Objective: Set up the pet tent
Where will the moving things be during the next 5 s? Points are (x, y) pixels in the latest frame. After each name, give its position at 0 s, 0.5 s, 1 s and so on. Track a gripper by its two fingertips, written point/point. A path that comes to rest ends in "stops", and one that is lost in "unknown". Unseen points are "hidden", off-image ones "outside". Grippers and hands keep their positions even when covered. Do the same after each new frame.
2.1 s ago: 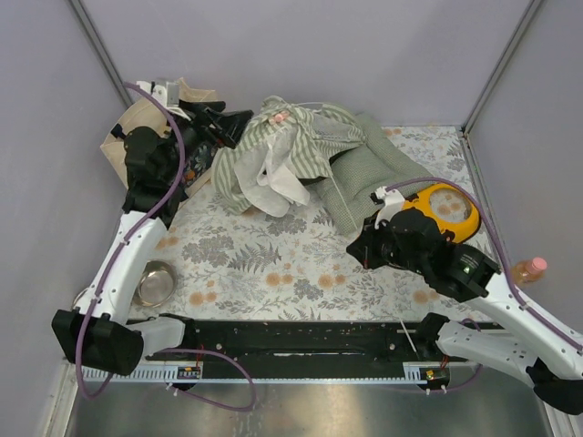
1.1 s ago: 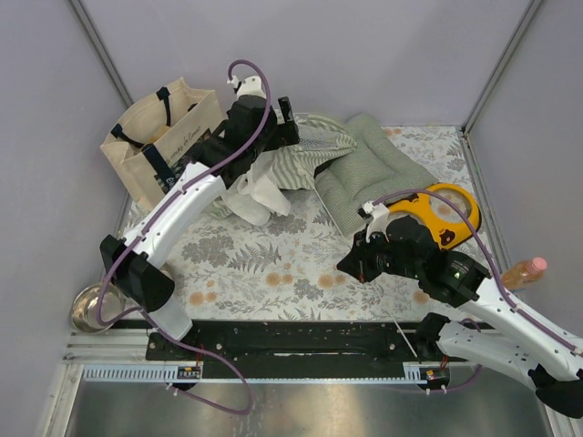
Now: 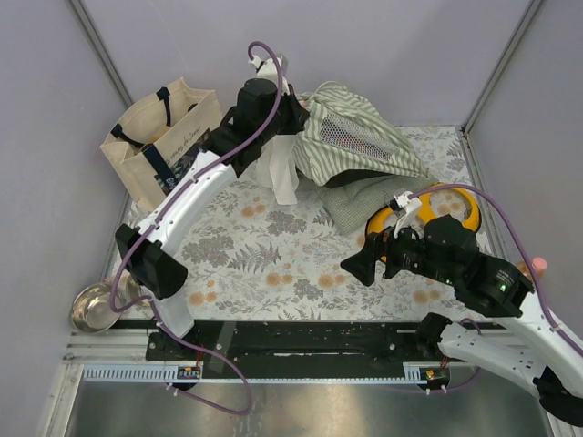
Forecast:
green striped pet tent: (334, 138) (327, 141) (325, 139) (326, 139) (326, 139) (323, 139) (319, 139) (320, 138) (322, 134) stops
robot's left gripper: (306, 113)/(306, 113) (305, 123)/(319, 123) (311, 126)/(311, 126) (318, 121)/(318, 121) (294, 133)/(324, 129) (270, 168)/(292, 174) (297, 211)/(307, 213) (309, 210)/(309, 210) (318, 188)/(318, 188) (316, 184)/(316, 184) (315, 183)/(315, 183)
robot's right gripper: (340, 262)/(363, 246) (340, 264)/(366, 253) (295, 278)/(317, 270) (275, 272)/(288, 267) (290, 267)/(290, 267) (295, 269)/(295, 269) (290, 272)/(290, 272) (285, 281)/(302, 275) (298, 313)/(301, 311) (300, 313)/(308, 309) (303, 312)/(304, 311)

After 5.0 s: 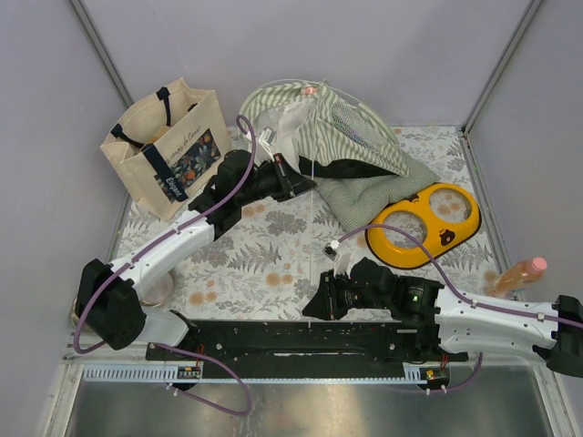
green striped pet tent: (322, 131) (322, 131) (322, 131) (321, 131) (321, 131) (321, 131) (315, 135) (310, 141) (304, 152) (300, 156) (296, 159)
green checked cushion: (371, 175) (371, 175) (371, 175) (371, 175) (371, 175) (371, 175) (370, 176) (370, 178) (368, 181) (366, 183) (364, 185)
robot's left gripper: (315, 183)/(315, 183) (292, 166)/(312, 165) (296, 159)/(310, 158) (319, 156)/(334, 157) (323, 152)/(334, 152) (326, 152)/(326, 152) (321, 158)/(322, 158) (308, 186)/(308, 186) (298, 217)/(298, 217) (283, 239)/(283, 239) (278, 244)/(279, 244)
robot's right gripper: (303, 312)/(305, 311) (308, 307)/(308, 307) (303, 296)/(303, 296) (306, 296)/(306, 296) (308, 298)/(308, 298) (309, 298)/(309, 298) (305, 287)/(305, 287) (298, 288)/(298, 288) (287, 270)/(287, 270) (267, 240)/(267, 240) (266, 225)/(266, 225)

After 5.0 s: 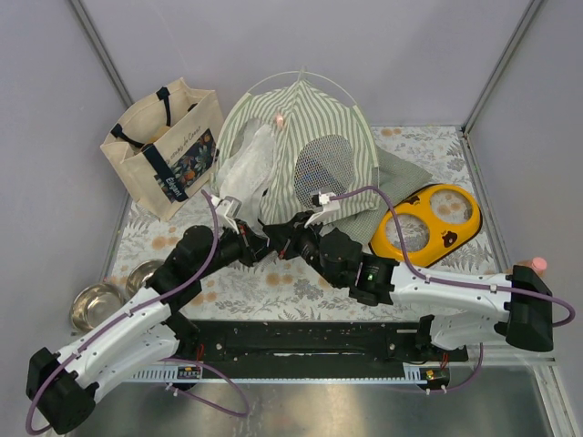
green striped pet tent: (296, 159) (294, 156) (291, 152) (293, 149) (293, 149) (293, 151) (292, 153) (292, 154) (290, 156) (294, 166) (292, 181)
robot's left gripper: (278, 244)/(278, 244) (274, 246)/(275, 246) (272, 245)/(272, 245) (271, 243)/(271, 243) (270, 243)/(270, 243) (268, 246)/(268, 246) (272, 248)/(272, 248) (272, 248)/(272, 249) (273, 251)/(274, 252) (245, 236)/(266, 248) (215, 215)/(247, 221)
robot's right gripper: (266, 224)/(266, 224) (266, 215)/(266, 215) (265, 207)/(265, 207) (264, 200)/(264, 200) (262, 199)/(262, 199) (264, 203)/(264, 203) (265, 211)/(265, 211) (268, 212)/(268, 212) (265, 224)/(265, 224) (290, 252)/(299, 248) (308, 239)/(338, 230)

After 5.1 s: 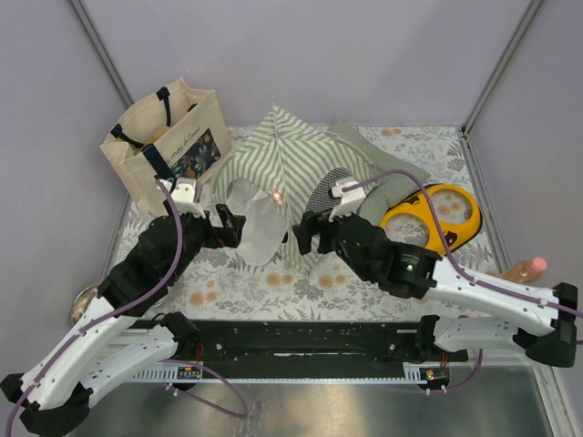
robot's left gripper: (210, 212)/(244, 216) (197, 194)/(234, 192) (210, 193)/(243, 191) (220, 198)/(248, 197) (260, 240)/(280, 240) (266, 236)/(266, 236) (220, 184)/(220, 184) (213, 135)/(213, 135) (225, 128)/(229, 130) (214, 132)/(230, 139) (208, 135)/(227, 141)
robot's right gripper: (294, 226)/(324, 216) (300, 203)/(300, 203) (331, 183)/(333, 182) (314, 201)/(332, 189) (282, 246)/(296, 236) (287, 237)/(287, 237) (316, 179)/(316, 179) (318, 143)/(318, 143) (309, 139)/(319, 131) (317, 161)/(341, 145) (328, 181)/(351, 170)

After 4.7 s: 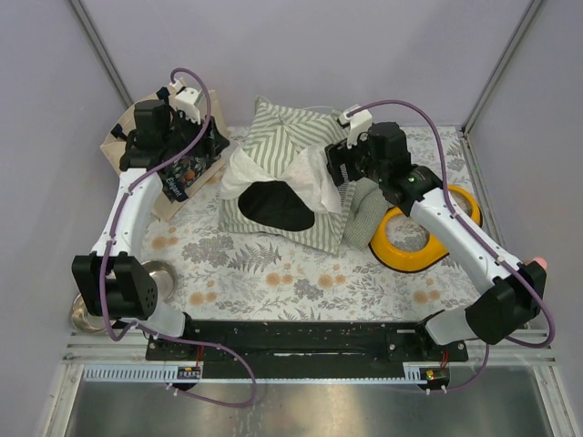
green striped pet tent: (288, 176) (289, 175) (289, 175) (289, 175) (289, 175) (298, 162) (317, 177) (322, 184) stops
green checked cushion: (364, 185) (364, 185) (364, 185) (364, 185) (365, 185) (388, 168) (422, 147) (449, 137) (482, 139) (441, 154) (392, 161)
robot's left gripper: (213, 135)/(229, 141) (200, 138)/(222, 141) (192, 128)/(212, 128) (201, 140)/(221, 140) (201, 140)/(224, 141) (200, 140)/(224, 140) (209, 144)/(232, 143) (216, 146)/(238, 145) (223, 143)/(246, 144) (272, 147)/(291, 157) (323, 184)/(334, 198)
robot's right gripper: (327, 168)/(351, 153) (335, 178)/(360, 171) (363, 157)/(391, 162) (366, 185)/(387, 197) (369, 193)/(383, 201) (394, 167)/(394, 167) (435, 126)/(435, 126) (464, 121)/(464, 121) (513, 135)/(513, 135) (495, 156)/(495, 156) (440, 157)/(440, 157)

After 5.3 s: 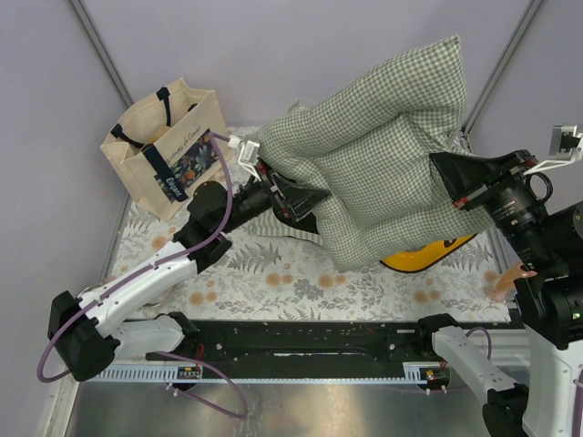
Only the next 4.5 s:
green striped pet tent: (322, 184) (322, 184) (322, 184) (322, 184) (322, 184) (322, 184) (322, 184) (322, 184) (325, 179) (330, 171)
green checked cushion: (378, 162) (386, 142) (392, 139) (386, 156) (354, 192) (310, 259) (287, 283) (264, 280) (276, 272) (302, 263)
robot's left gripper: (317, 177)/(330, 189) (302, 166)/(317, 175) (319, 159)/(338, 169) (323, 152)/(332, 158) (314, 184)/(314, 185) (283, 260)/(284, 261) (288, 264)/(288, 265) (249, 260)/(250, 260) (264, 253)/(265, 253) (290, 247)/(290, 247)
robot's right gripper: (434, 148)/(434, 148) (442, 136)/(442, 136) (446, 133)/(446, 133) (432, 151)/(432, 151) (377, 193)/(377, 193) (334, 260)/(334, 260) (327, 275)/(327, 275) (294, 278)/(294, 278) (306, 254)/(306, 254) (320, 260)/(345, 250)

